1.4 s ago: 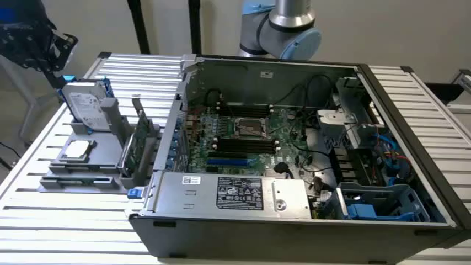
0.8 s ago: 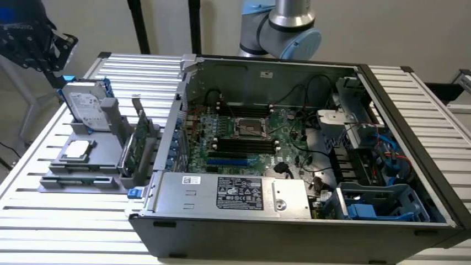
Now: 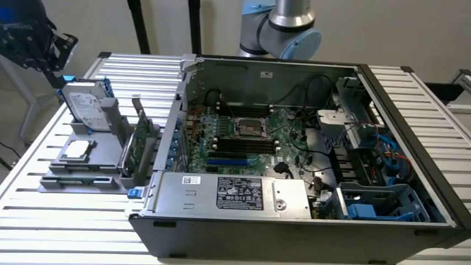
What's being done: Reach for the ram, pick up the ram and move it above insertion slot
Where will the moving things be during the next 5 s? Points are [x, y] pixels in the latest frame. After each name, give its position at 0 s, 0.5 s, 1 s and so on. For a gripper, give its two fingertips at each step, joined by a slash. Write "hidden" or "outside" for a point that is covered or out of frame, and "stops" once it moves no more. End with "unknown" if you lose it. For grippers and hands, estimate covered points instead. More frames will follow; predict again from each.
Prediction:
gripper: [62, 85]/[61, 85] [61, 86]/[61, 86] [57, 93]/[56, 93] [53, 104]/[53, 104] [54, 115]/[54, 115] [61, 122]/[60, 122] [67, 128]/[67, 128] stops

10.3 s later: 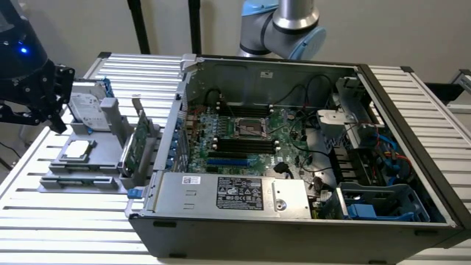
gripper: [63, 131]/[63, 131] [62, 131]/[62, 132] [62, 131]/[62, 132] [62, 132]/[62, 132] [62, 132]/[61, 132] [62, 132]/[62, 132] [60, 132]/[60, 132] [61, 130]/[59, 134] [63, 126]/[57, 139] [64, 128]/[57, 143] [60, 132]/[54, 147]

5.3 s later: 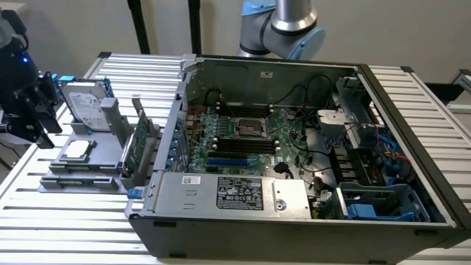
gripper: [58, 134]/[51, 148] [56, 137]/[49, 152] [58, 141]/[51, 156] [60, 145]/[53, 160] [62, 148]/[55, 163] [64, 151]/[58, 166] [66, 155]/[60, 169] [68, 158]/[62, 172] [70, 161]/[64, 175] [72, 164]/[66, 178] [74, 166]/[69, 181]

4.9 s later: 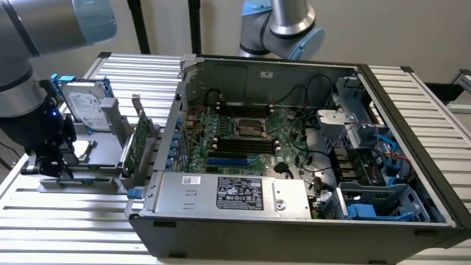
gripper: [74, 166]/[69, 180] [76, 168]/[71, 183] [78, 171]/[73, 186] [79, 173]/[74, 188] [81, 175]/[76, 190] [82, 176]/[78, 191] [83, 177]/[79, 191] [82, 180]/[80, 187] stops

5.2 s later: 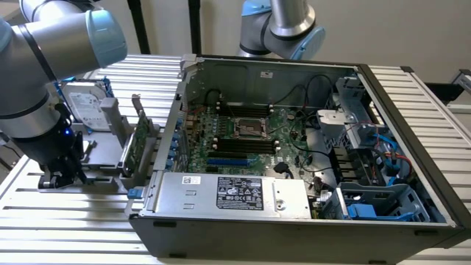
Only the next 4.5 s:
green RAM stick: [77, 181] [77, 181] [77, 180] [77, 179] [76, 177] [74, 173] [70, 167] [68, 160] [69, 153] [75, 145]
gripper: [81, 183]/[80, 184] [81, 183]/[81, 184] [82, 183]/[81, 184] [82, 182]/[81, 184] [80, 179]/[80, 181] [78, 175]/[77, 176] [73, 168]/[73, 170] [70, 162]/[69, 163] [72, 154]/[71, 156] [79, 146]/[78, 148]

